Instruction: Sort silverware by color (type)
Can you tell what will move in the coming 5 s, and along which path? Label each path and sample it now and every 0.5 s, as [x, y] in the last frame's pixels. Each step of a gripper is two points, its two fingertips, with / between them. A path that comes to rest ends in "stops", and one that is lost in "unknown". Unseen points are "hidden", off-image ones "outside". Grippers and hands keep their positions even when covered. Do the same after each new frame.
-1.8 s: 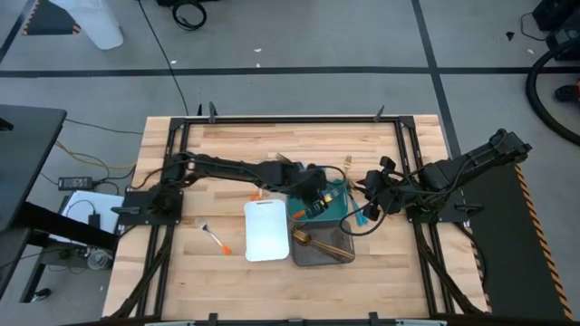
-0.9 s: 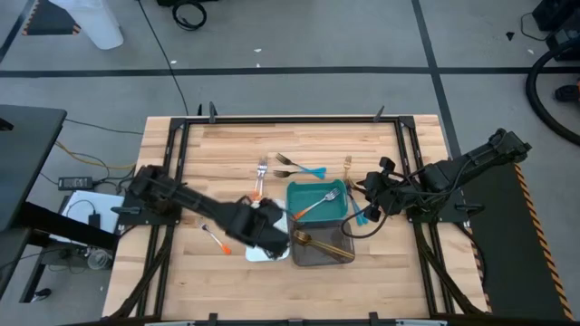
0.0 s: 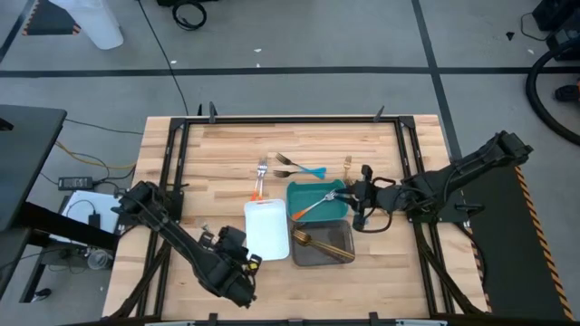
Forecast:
robot's left gripper: [234, 241]/[240, 244] [223, 249]/[229, 251] [221, 234]/[222, 238] [216, 230]/[216, 234] [211, 244]/[215, 245] [203, 242]/[207, 242] [207, 236]/[211, 236] [208, 237]/[217, 237] [211, 235]/[215, 235] [215, 238]/[215, 238] [218, 238]/[219, 239]

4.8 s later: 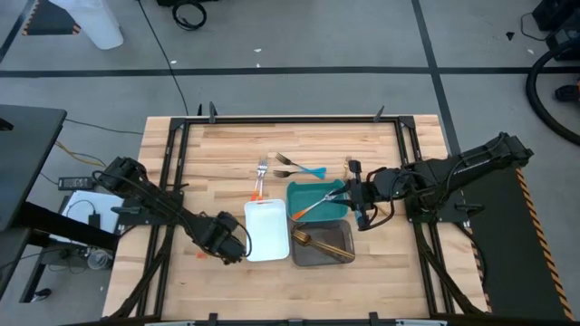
orange-handled fork: [216, 242] [232, 224] [274, 199] [311, 183] [316, 194] [314, 199] stops
robot's left gripper: [219, 241]/[219, 241] [227, 223]/[227, 223] [278, 197]/[278, 198] [319, 184]/[319, 184] [318, 192]/[318, 192] [315, 198]/[315, 198] [313, 198]/[314, 202] [302, 176]/[303, 182] [280, 168]/[282, 173] [279, 164]/[280, 170] [276, 161]/[277, 167]
robot's right gripper: [329, 201]/[329, 195] [329, 196]/[329, 191] [337, 195]/[338, 191] [353, 183]/[356, 179] [354, 182]/[356, 178] [355, 186]/[357, 182] [355, 187]/[357, 183] [355, 182]/[357, 178] [348, 171]/[350, 167] [339, 164]/[340, 160] [346, 175]/[348, 172]

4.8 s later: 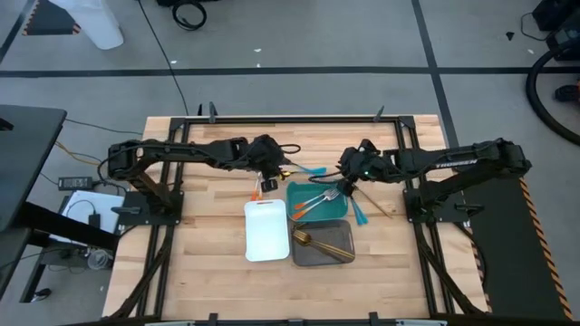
blue-handled fork: [354, 205] [354, 205] [354, 205] [354, 205] [355, 204] [357, 202] [359, 200] [361, 198] [357, 189] [336, 190] [309, 200]
robot's left gripper: [281, 163]/[282, 169] [271, 160]/[272, 166] [269, 161]/[270, 167] [268, 161]/[269, 167] [268, 161]/[270, 167] [268, 161]/[270, 167] [268, 161]/[270, 167] [264, 153]/[266, 160] [262, 163]/[263, 170] [249, 162]/[250, 169] [244, 171]/[245, 178]
robot's right gripper: [336, 166]/[338, 163] [353, 190]/[356, 187] [355, 202]/[357, 199] [355, 203]/[358, 200] [354, 203]/[356, 201] [358, 203]/[360, 200] [361, 206]/[363, 204] [368, 202]/[368, 202] [367, 192]/[367, 192] [340, 189]/[341, 189] [306, 204]/[306, 203]

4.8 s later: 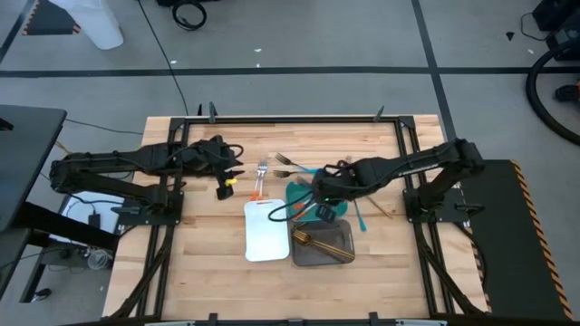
blue-handled fork: [317, 195] [296, 207] [277, 218] [269, 224] [269, 228] [269, 230] stops
robot's left gripper: [243, 165]/[245, 172] [244, 178]/[245, 185] [238, 174]/[239, 182] [238, 176]/[240, 183] [238, 177]/[239, 184] stops
robot's right gripper: [323, 194]/[323, 194] [287, 227]/[287, 226] [270, 236]/[270, 235] [262, 233]/[262, 232] [265, 234]/[266, 234] [268, 232]/[269, 232] [267, 232]/[269, 229] [267, 212]/[269, 209] [282, 185]/[283, 182] [294, 171]/[295, 168] [317, 169]/[318, 165]

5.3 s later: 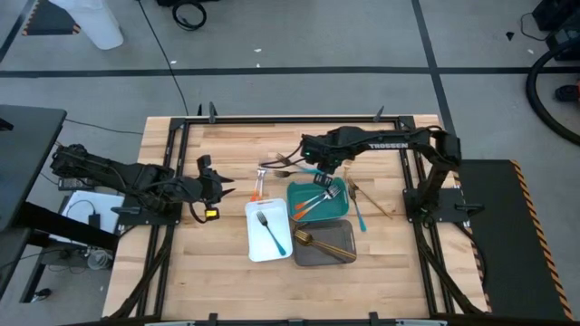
gold fork: [371, 200] [371, 200] [371, 200] [371, 200] [371, 200] [369, 201] [362, 194] [353, 185] [339, 195] [328, 222] [330, 243]
robot's right gripper: [324, 166]/[326, 162] [340, 170]/[342, 166] [352, 177]/[354, 173] [359, 188]/[363, 184] [366, 198]/[370, 195] [369, 202]/[372, 200] [369, 197]/[370, 196] [355, 186]/[356, 185] [343, 197]/[344, 196] [331, 228]/[332, 227] [334, 251]/[335, 250]

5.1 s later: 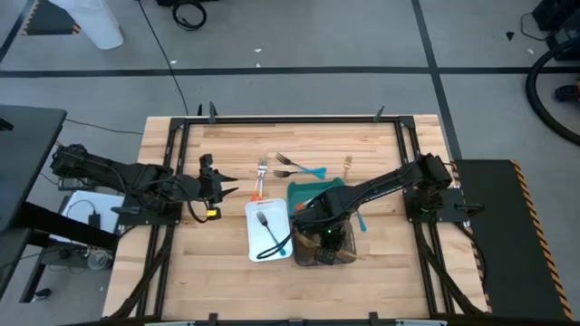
robot's left gripper: [237, 180]/[239, 187] [237, 180]/[239, 187] [237, 180]/[238, 187] [237, 180]/[238, 187] [237, 180]/[238, 188] [236, 180]/[238, 188] [236, 180]/[238, 188] [236, 180]/[238, 188] [242, 179]/[244, 186] [244, 171]/[246, 177] [250, 172]/[252, 177]
robot's right gripper: [335, 253]/[335, 252] [330, 249]/[330, 247] [328, 248]/[328, 247] [327, 249]/[328, 246] [332, 249]/[334, 244] [346, 235]/[347, 230] [350, 226]/[351, 221] [356, 215]/[358, 210] [359, 203]/[362, 199] [352, 195]/[355, 191] [347, 180]/[351, 176]

